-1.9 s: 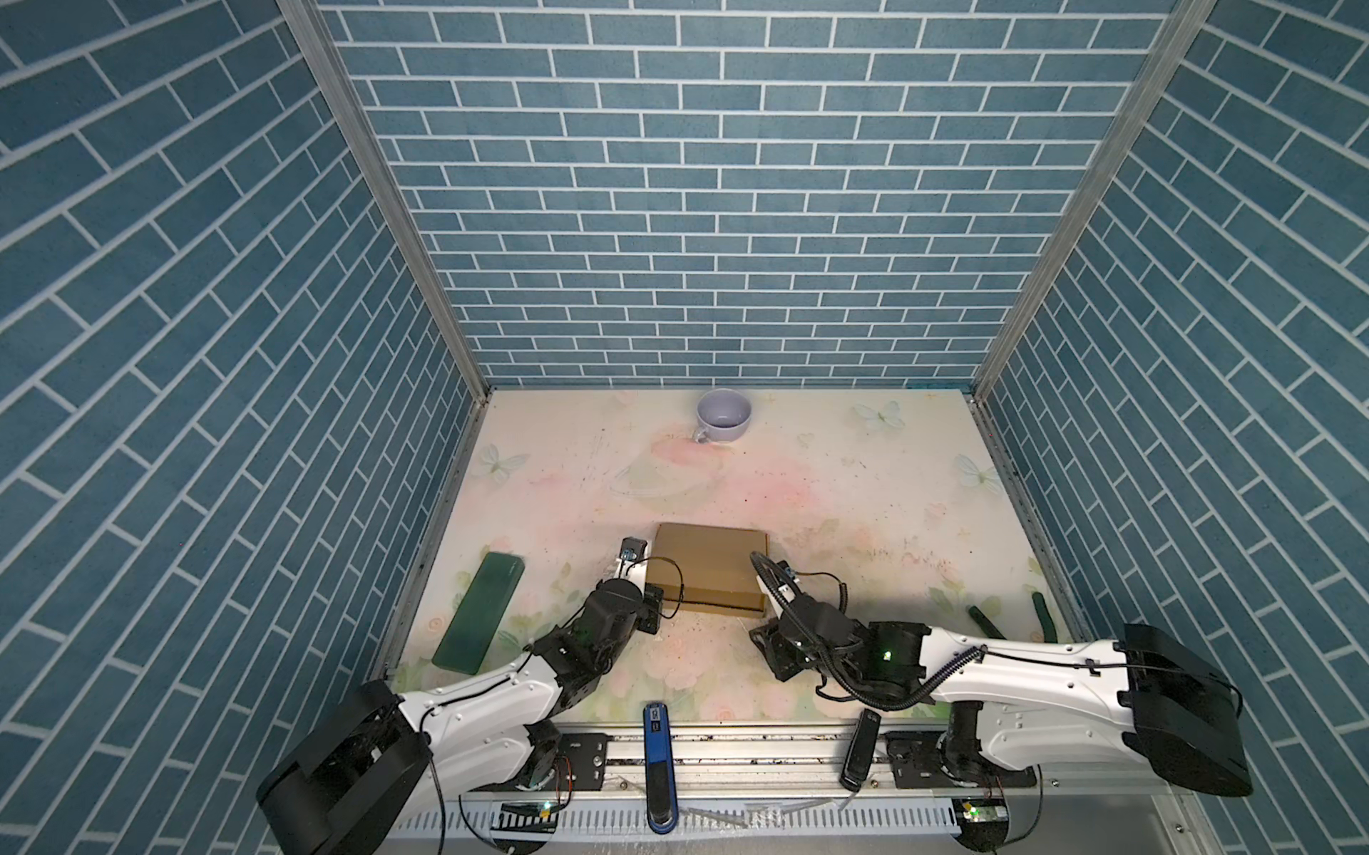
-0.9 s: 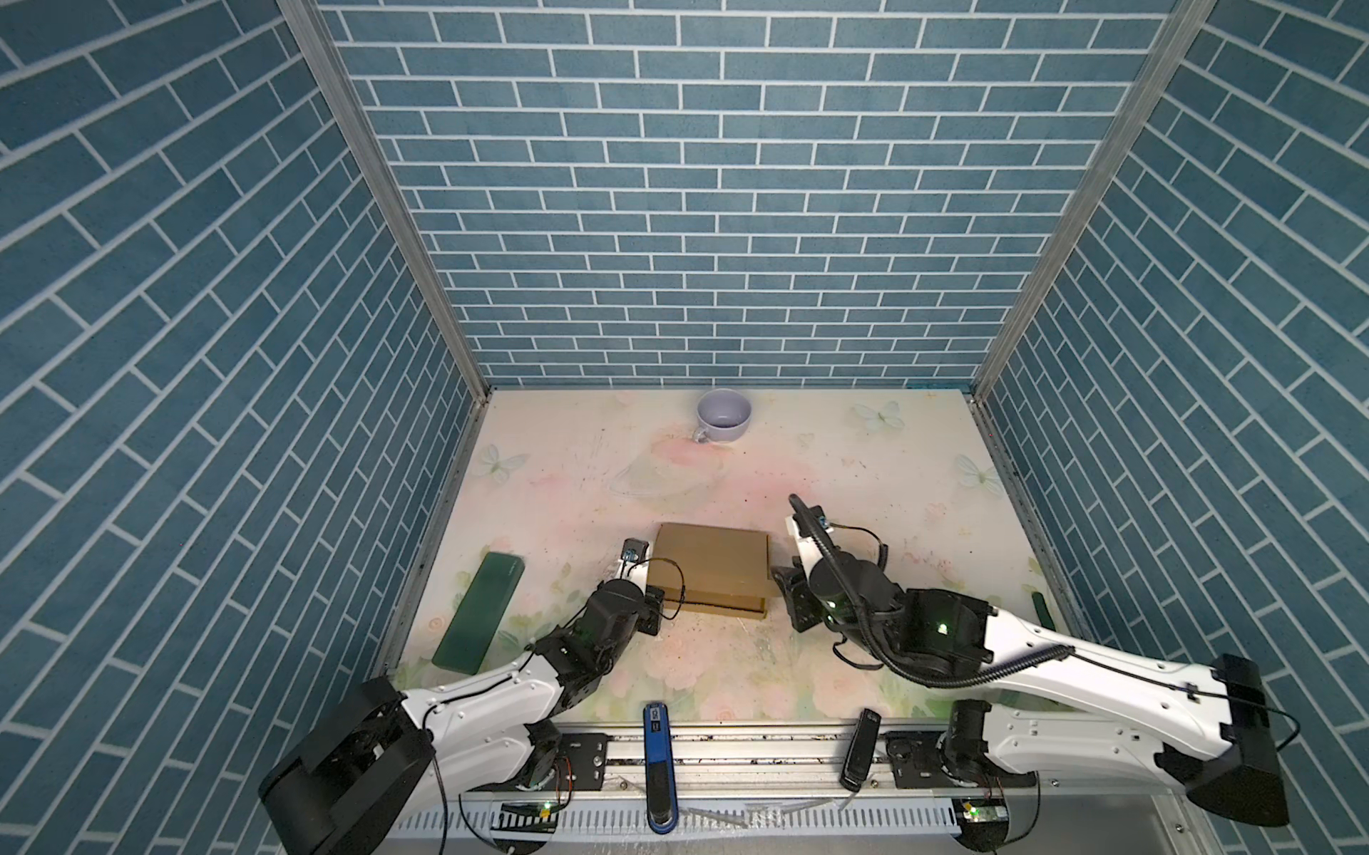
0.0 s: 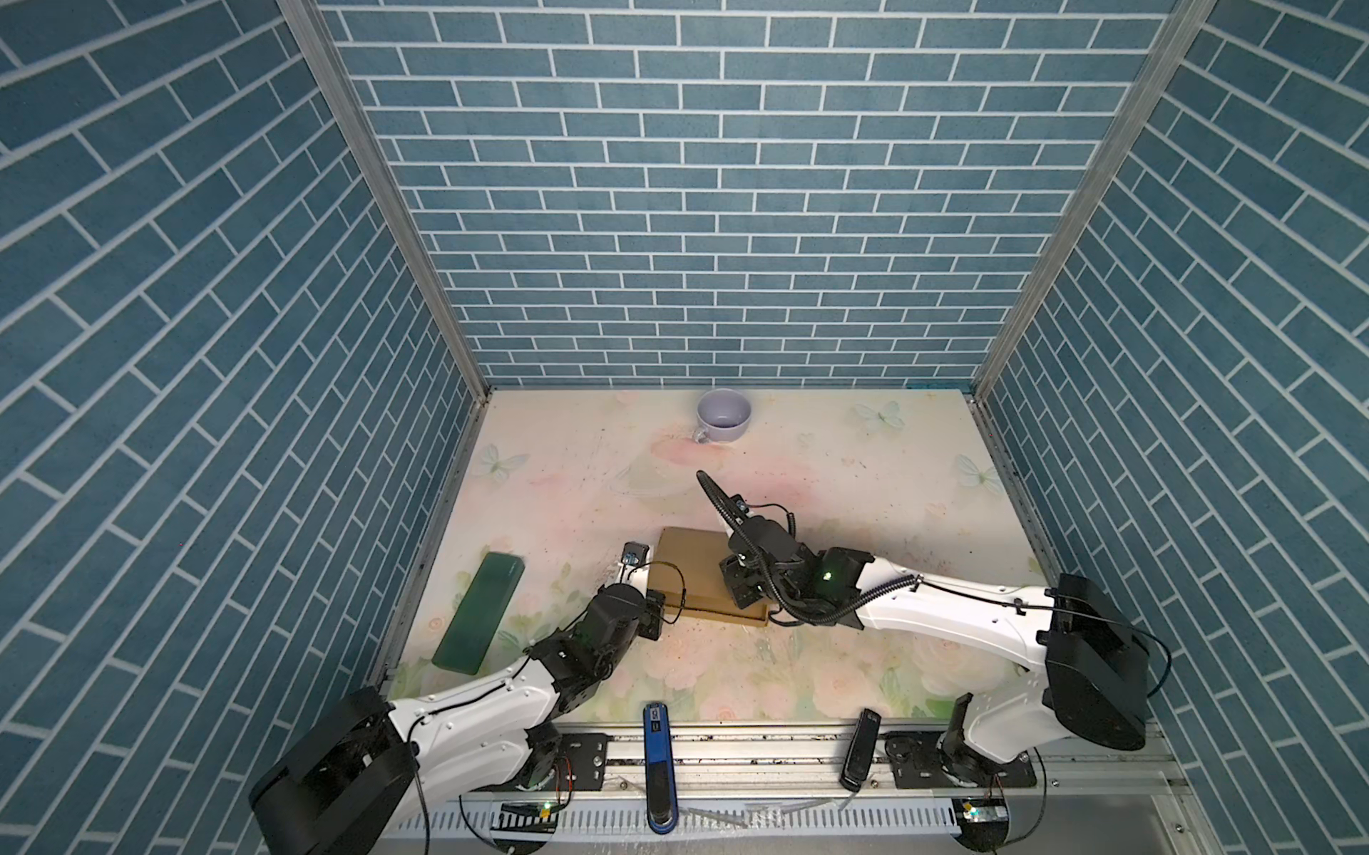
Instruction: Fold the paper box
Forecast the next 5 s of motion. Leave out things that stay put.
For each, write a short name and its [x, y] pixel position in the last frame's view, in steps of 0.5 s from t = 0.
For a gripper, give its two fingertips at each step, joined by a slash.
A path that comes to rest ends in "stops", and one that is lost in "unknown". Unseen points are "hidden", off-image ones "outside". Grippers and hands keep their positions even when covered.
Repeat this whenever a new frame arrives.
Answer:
robot's left gripper: [655, 580]/[655, 580] [651, 587]/[653, 587] [643, 595]/[650, 597] [620, 599]/[632, 600] [582, 603]/[607, 600] [589, 591]/[618, 591] [620, 579]/[646, 581] [632, 571]/[655, 574] [641, 561]/[659, 563] stops
robot's right gripper: [723, 565]/[738, 556] [718, 559]/[733, 550] [717, 561]/[732, 553] [716, 563]/[731, 556] [718, 577]/[731, 571] [724, 591]/[737, 584] [726, 589]/[740, 582] [755, 577]/[771, 570] [772, 575]/[789, 570] stops

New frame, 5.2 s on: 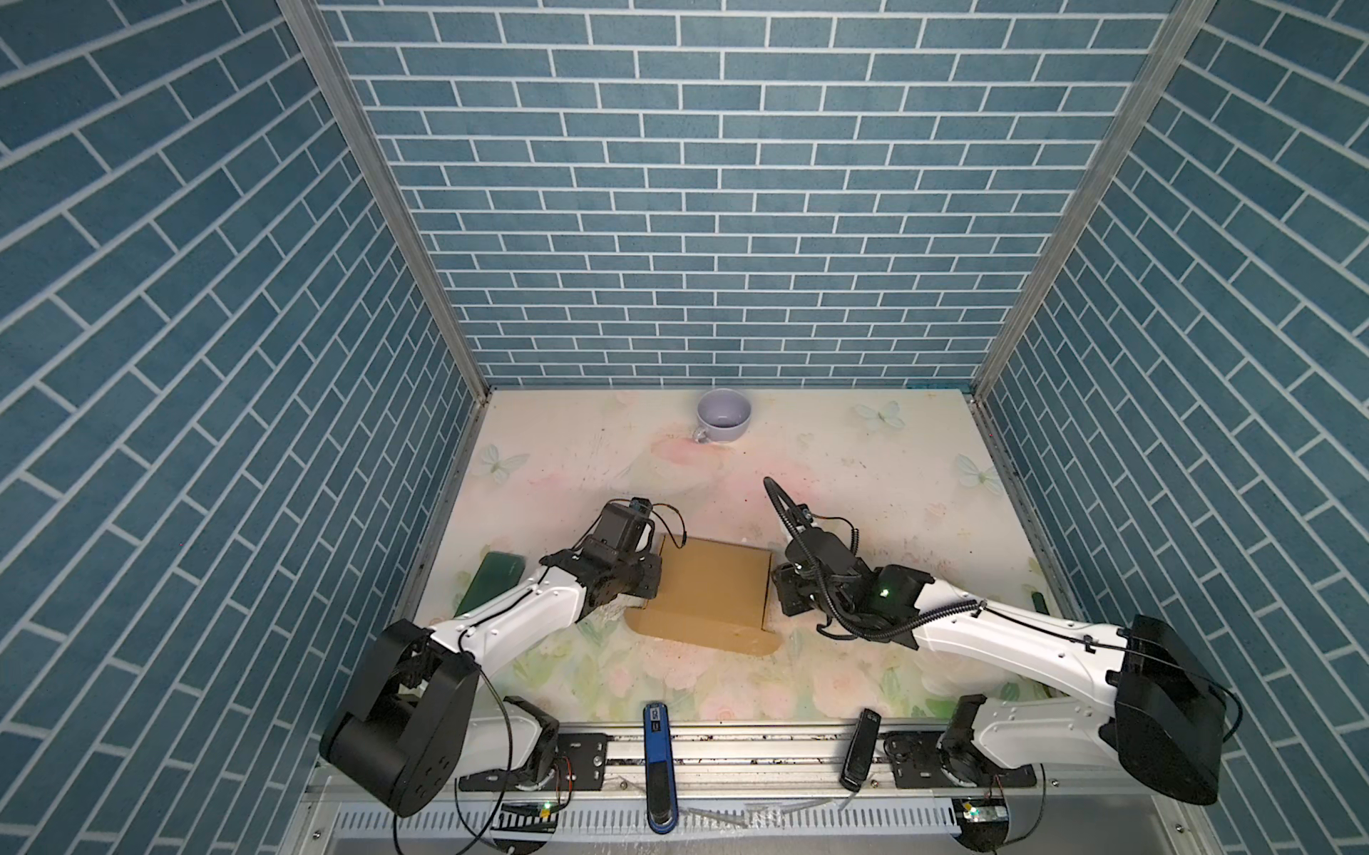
robot's right gripper: [774, 574]/[790, 570] [776, 573]/[792, 569] [779, 569]/[796, 565] [789, 576]/[819, 574] [785, 577]/[814, 577] [778, 576]/[806, 577] [772, 574]/[800, 579] [759, 566]/[781, 576] [745, 570]/[765, 581] [730, 554]/[746, 564] [718, 541]/[733, 552]

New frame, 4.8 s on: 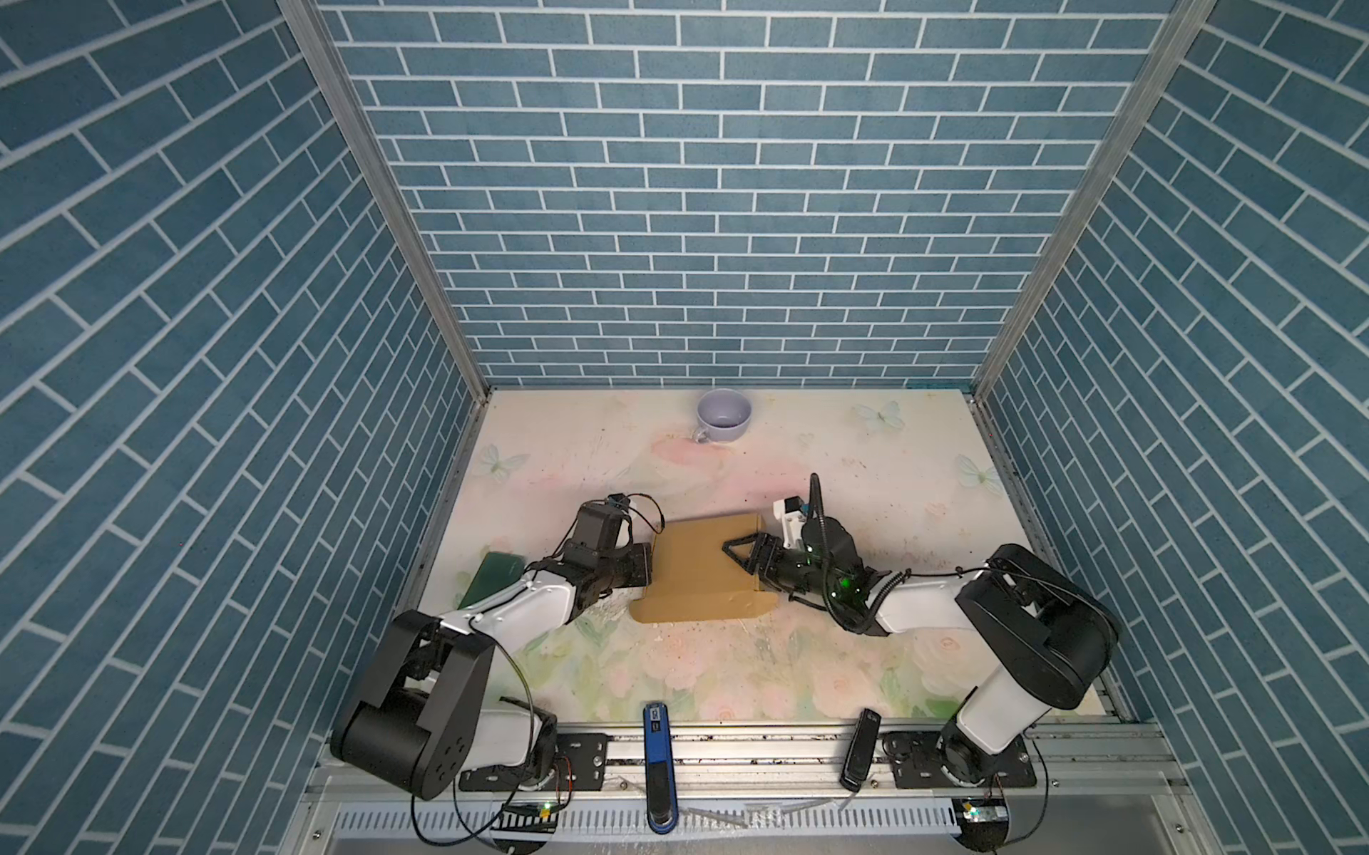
brown cardboard box: [706, 569] [700, 565] [701, 563] [712, 559] [751, 542] [777, 521] [778, 507] [780, 493] [782, 482] [788, 475] [793, 471]
robot's left gripper: [651, 560]/[651, 560] [648, 558]/[649, 558] [650, 547]/[655, 547] [633, 520]/[664, 518] [611, 490]/[660, 488] [653, 481]/[692, 478] [697, 486]/[725, 485] [724, 482]/[745, 481] [743, 472]/[753, 470] [750, 465]/[755, 463] [760, 461]/[766, 457]
robot's right gripper: [724, 547]/[739, 558] [719, 543]/[731, 552] [723, 544]/[732, 552] [729, 542]/[739, 550] [775, 519]/[786, 526] [806, 499]/[815, 507] [807, 475]/[813, 482] [806, 466]/[811, 473] [809, 456]/[812, 461] [816, 449]/[817, 453] [818, 446]/[820, 451]

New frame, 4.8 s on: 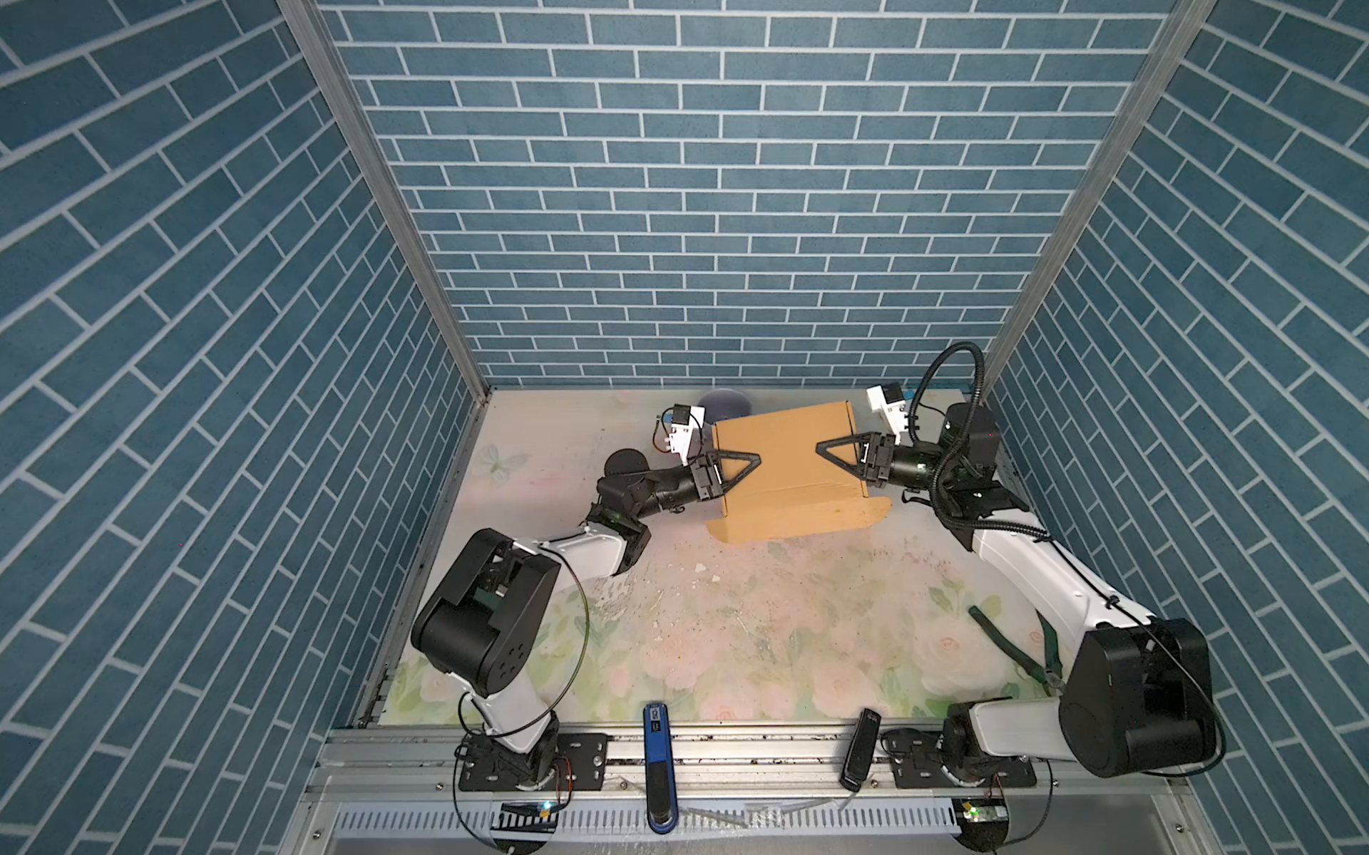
brown cardboard box: [791, 472] [795, 468] [797, 465] [798, 464] [800, 464] [798, 464] [791, 465] [783, 466] [767, 481] [754, 501] [747, 522]
robot's left gripper: [754, 462]/[760, 459] [763, 458]/[769, 455] [765, 455]/[769, 451] [771, 458]/[774, 455] [772, 456]/[774, 453] [771, 453]/[773, 451] [770, 450]/[771, 449] [753, 453]/[756, 451] [737, 470]/[742, 463] [724, 497]/[732, 483] [713, 527]/[720, 509]
robot's right gripper: [817, 448]/[818, 452] [820, 445]/[822, 449] [821, 442]/[822, 446] [822, 442]/[823, 446] [822, 440]/[823, 444] [823, 438]/[824, 445] [826, 431]/[832, 445] [841, 443]/[855, 454] [848, 443]/[864, 444] [838, 473]/[861, 466] [827, 499]/[852, 486]

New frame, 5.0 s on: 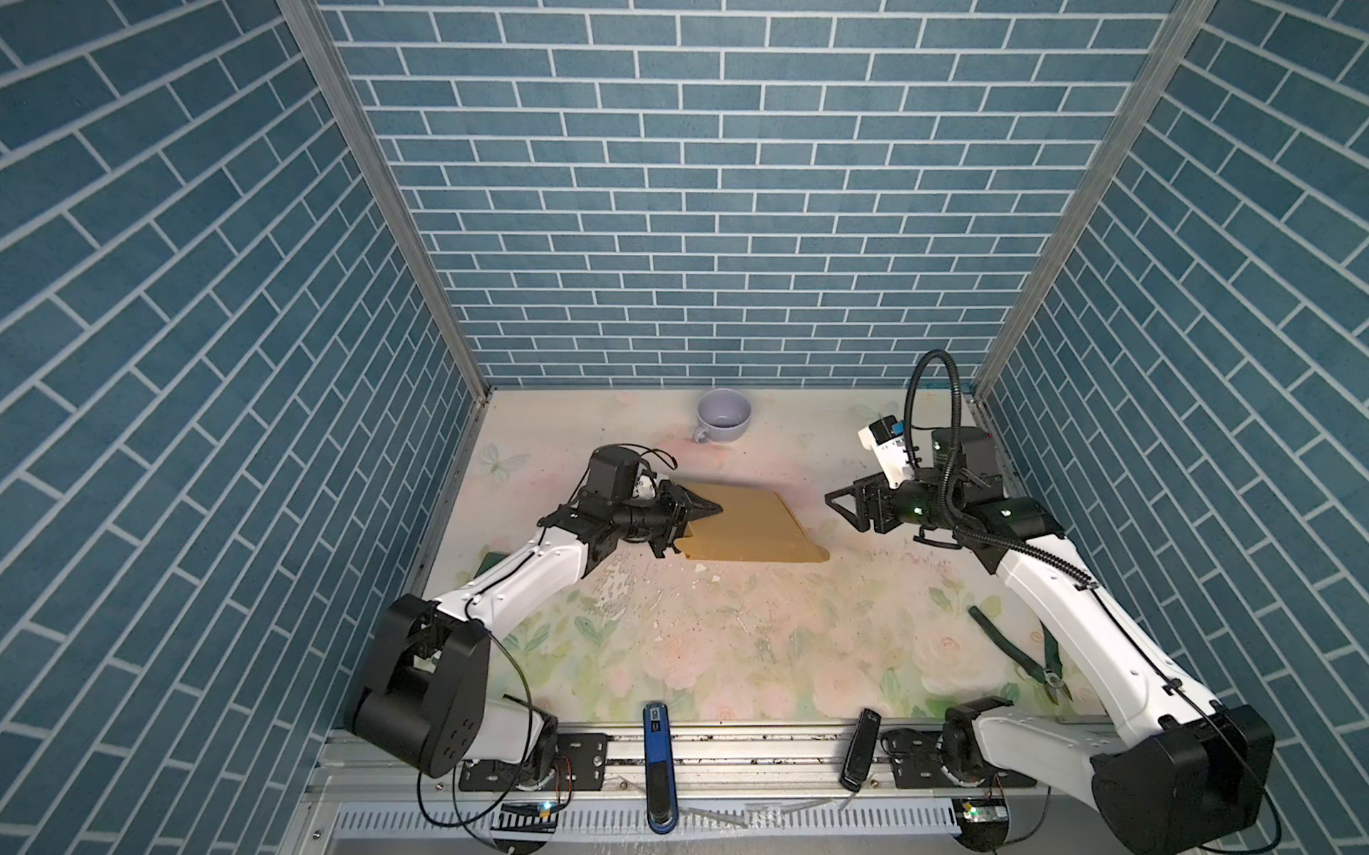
brown cardboard box: [747, 522] [745, 530] [744, 537] [743, 540] [736, 541] [728, 530] [721, 532] stops
robot's left gripper: [713, 527]/[720, 509] [712, 546]/[716, 525] [716, 544]/[716, 522] [713, 554]/[712, 532] [708, 553]/[707, 531] [694, 535]/[695, 513] [687, 533]/[694, 512] stops
robot's right gripper: [827, 499]/[852, 486] [827, 517]/[854, 505] [833, 532]/[862, 520] [836, 533]/[864, 522] [826, 534]/[854, 522] [815, 556]/[839, 536] [804, 575]/[823, 547] [789, 576]/[802, 542] [781, 582]/[794, 546] [772, 575]/[784, 539] [762, 575]/[773, 539]

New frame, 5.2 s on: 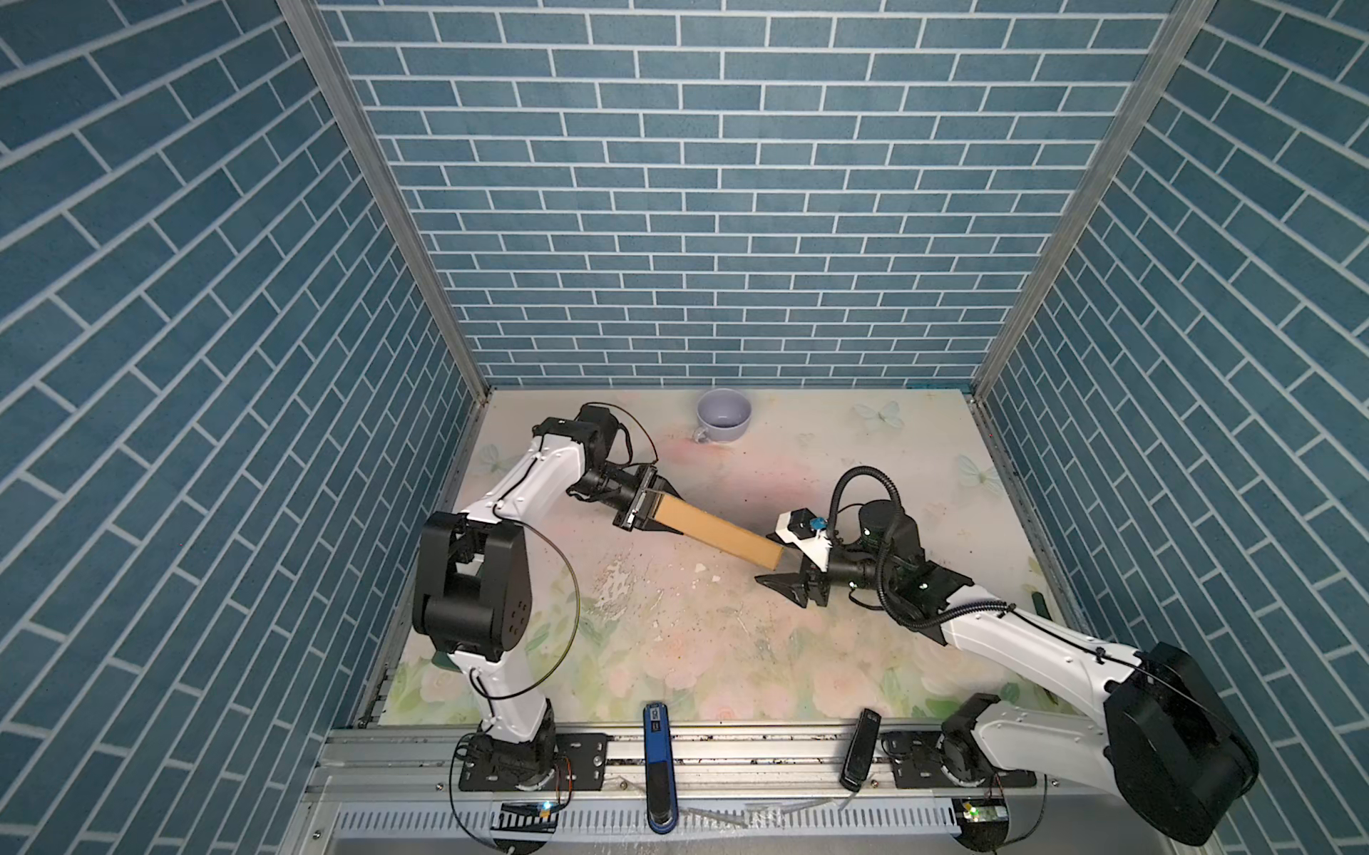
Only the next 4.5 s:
robot's left gripper: [683, 530]/[691, 508] [682, 530]/[691, 509] [681, 527]/[690, 506] [682, 526]/[690, 505] [682, 526]/[691, 505] [682, 527]/[691, 506] [682, 528]/[692, 501] [652, 506]/[663, 479] [585, 456]/[598, 439] [596, 480]/[616, 473]
robot's right gripper: [756, 578]/[766, 541] [745, 576]/[756, 539] [736, 565]/[749, 534] [736, 559]/[749, 531] [737, 555]/[747, 533] [738, 557]/[746, 537] [743, 557]/[751, 539] [752, 560]/[760, 542] [763, 583]/[770, 565] [756, 577]/[763, 560]

